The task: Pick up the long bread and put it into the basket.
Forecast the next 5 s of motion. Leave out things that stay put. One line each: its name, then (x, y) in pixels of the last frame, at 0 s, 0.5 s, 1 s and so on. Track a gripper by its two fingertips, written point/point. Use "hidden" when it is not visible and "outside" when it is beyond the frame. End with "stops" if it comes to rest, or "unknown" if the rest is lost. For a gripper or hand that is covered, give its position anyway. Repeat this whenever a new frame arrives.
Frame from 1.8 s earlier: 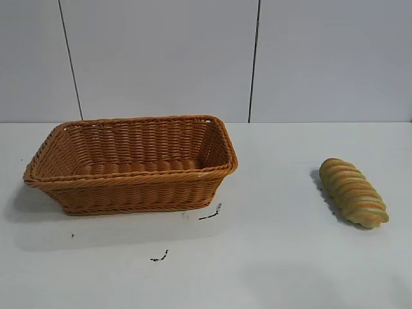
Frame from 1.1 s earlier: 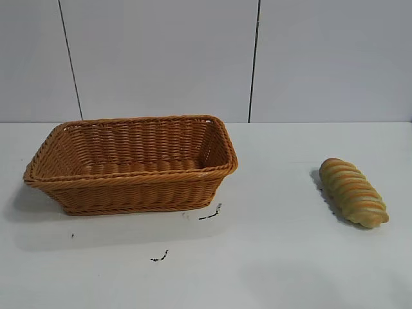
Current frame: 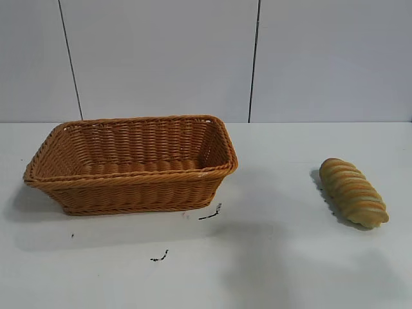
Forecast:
long ridged bread: (353, 192) (353, 192) (353, 192) (353, 192) (353, 192) (353, 192) (355, 188) (362, 170) (369, 153) (289, 105) (210, 57)
black robot gripper: outside outside outside (382, 137)/(411, 135) (362, 157)/(403, 155) (342, 177)/(394, 175) (330, 189)/(387, 186) (345, 173)/(387, 168) (359, 156)/(387, 150) (284, 113)/(304, 106) (208, 70)/(222, 61)

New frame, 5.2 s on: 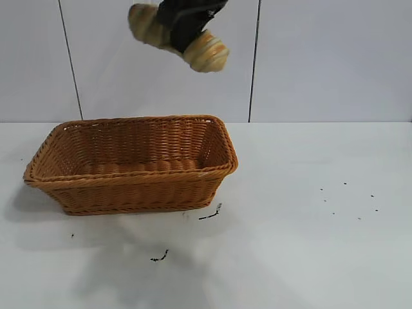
long ridged bread: (178, 38) (153, 99) (139, 136) (130, 170) (125, 178) stops
black robot gripper: (178, 52)/(189, 44) (161, 114)/(167, 106) (148, 151)/(154, 143) (135, 145)/(160, 135) (129, 94)/(184, 88) (223, 75)/(280, 75) (313, 66)/(372, 69) (349, 56)/(406, 61) (409, 64)/(411, 68) outside outside

